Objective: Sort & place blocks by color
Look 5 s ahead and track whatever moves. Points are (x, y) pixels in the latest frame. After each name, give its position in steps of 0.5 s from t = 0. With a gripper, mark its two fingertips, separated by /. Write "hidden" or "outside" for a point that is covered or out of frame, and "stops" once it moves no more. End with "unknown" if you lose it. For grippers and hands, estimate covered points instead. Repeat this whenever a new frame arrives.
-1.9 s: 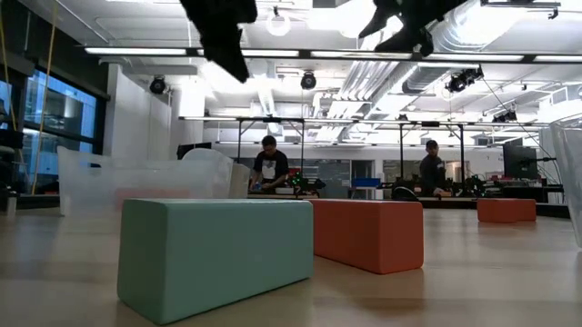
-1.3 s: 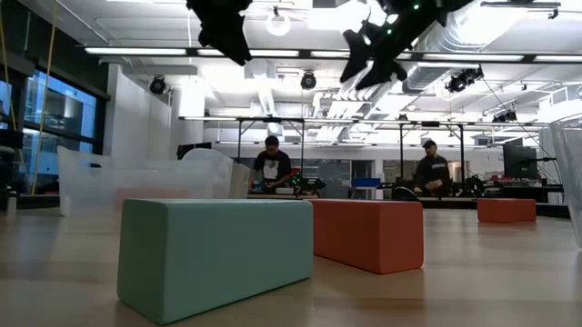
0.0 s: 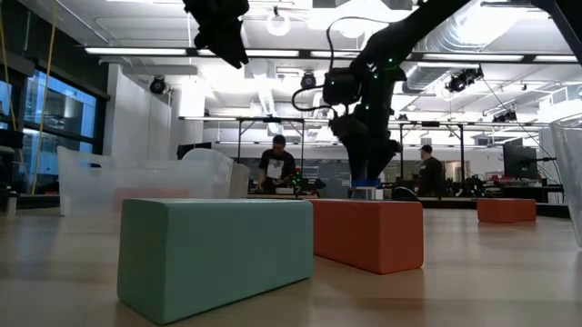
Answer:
green block: hidden hidden hidden hidden hidden hidden (326, 155) (292, 97) (280, 80) (272, 73) (266, 67)
robot's left gripper: (240, 66)/(246, 63) (240, 66)/(246, 63) (240, 66)/(246, 63) (240, 66)/(246, 63) (240, 66)/(246, 63) (239, 66)/(246, 63) (227, 76)/(236, 70) (229, 77)/(239, 65) (245, 62)/(254, 47) (252, 64)/(260, 48) (256, 77)/(265, 62)
robot's right gripper: (354, 182)/(368, 186) (357, 199)/(371, 199) (361, 209)/(374, 209) (362, 214)/(375, 214) (367, 214)/(374, 214) (363, 200)/(369, 200) (322, 146)/(327, 147) (292, 93)/(296, 96) (278, 80)/(281, 83) (272, 74)/(275, 75) (274, 74)/(277, 75)

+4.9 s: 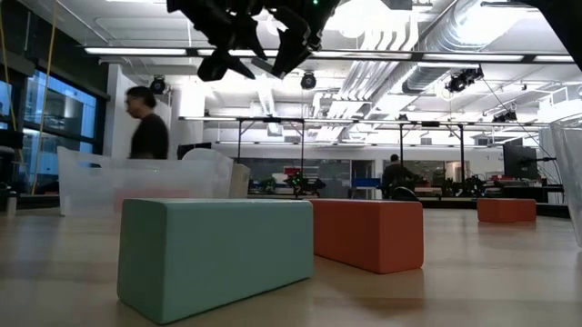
green block: (266, 67) (266, 67) (265, 67) (264, 66) (262, 68) (256, 79) (221, 113) (193, 150) hidden hidden hidden
robot's left gripper: (255, 76)/(265, 61) (263, 71)/(268, 62) (266, 67)/(268, 64) (269, 65)/(270, 63) (269, 65)/(269, 64) (257, 77)/(258, 77) (221, 109)/(222, 109) (200, 152)/(201, 152) (188, 177)/(189, 177) (191, 183)/(192, 183) (186, 183)/(194, 183)
robot's right gripper: (274, 74)/(277, 75) (271, 72)/(274, 73) (273, 74)/(276, 74) (274, 74)/(278, 75) (272, 74)/(279, 74) (281, 79)/(288, 75) (292, 89)/(300, 86) stops

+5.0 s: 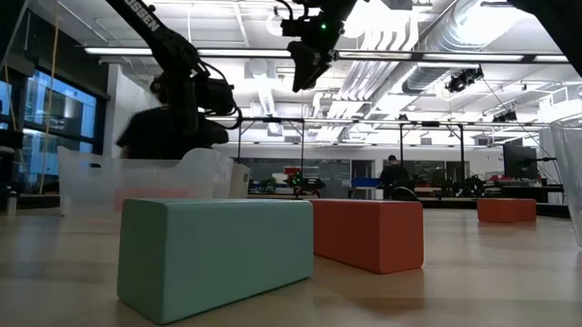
robot's left gripper: (186, 184)/(194, 183) (191, 152)/(199, 150) (195, 109)/(203, 103) (200, 99)/(207, 92) (200, 97)/(206, 90) stops
robot's right gripper: (294, 91)/(302, 89) (297, 93)/(305, 92) (290, 88)/(299, 95) (304, 80)/(308, 90) (323, 118)/(317, 125) (325, 168)/(309, 167) (310, 186)/(295, 184) (313, 203)/(298, 200) (316, 213)/(301, 208) (316, 219)/(305, 216) (299, 199)/(297, 198)

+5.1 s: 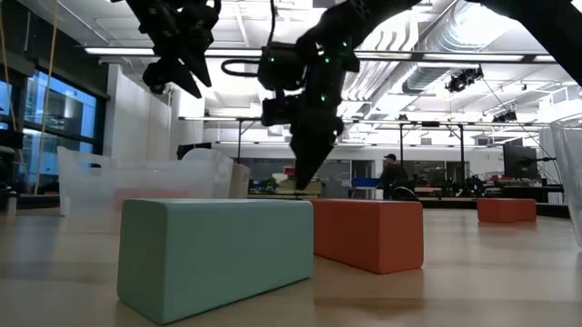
yellow block: (300, 187) (305, 144) (345, 107) (408, 76) (494, 57) hidden hidden hidden hidden hidden hidden
robot's right gripper: (299, 189)/(298, 189) (304, 146)/(305, 147) (347, 113)/(348, 114) (405, 79)/(409, 80) (485, 61)/(491, 67) outside outside outside outside outside outside

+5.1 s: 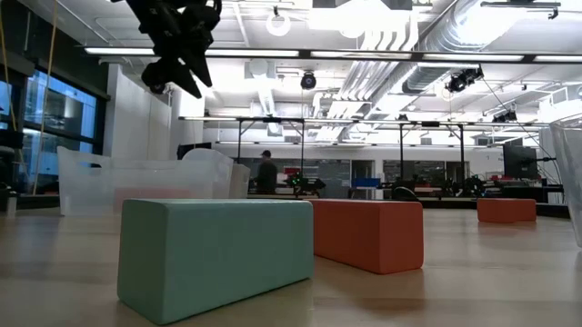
robot's left gripper: (201, 96)/(209, 88) (196, 99)/(205, 89) (189, 101)/(201, 88) (169, 94)/(177, 78) (135, 72)/(145, 46) (64, 41)/(76, 4) outside outside outside outside outside
robot's right gripper: outside outside outside (556, 86)/(559, 98) (506, 87)/(509, 97) (488, 93)/(490, 102) (462, 93)/(467, 103) (457, 92)/(463, 102) (455, 91)/(459, 102) stops

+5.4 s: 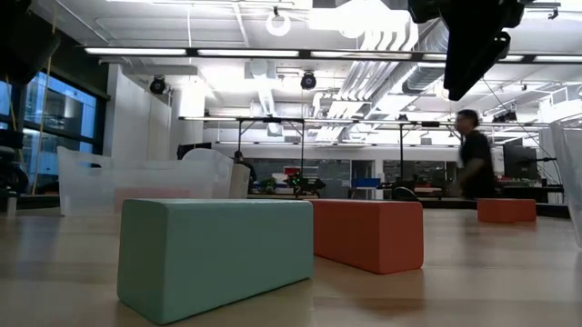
green block: hidden hidden hidden hidden hidden hidden (156, 80) (201, 88) (203, 121) (198, 156) hidden
robot's left gripper: outside outside outside outside outside outside (181, 82)/(186, 76) (215, 94)/(219, 92) (202, 125)/(206, 125) (198, 160)/(201, 160) (212, 172)/(215, 173)
robot's right gripper: (447, 91)/(452, 101) (448, 91)/(453, 101) (448, 91)/(453, 101) (448, 91)/(452, 101) (448, 91)/(452, 101) (447, 90)/(451, 100) (434, 91)/(442, 101) (407, 94)/(419, 105) (388, 98)/(405, 108) (381, 102)/(400, 112) (379, 102)/(399, 111)

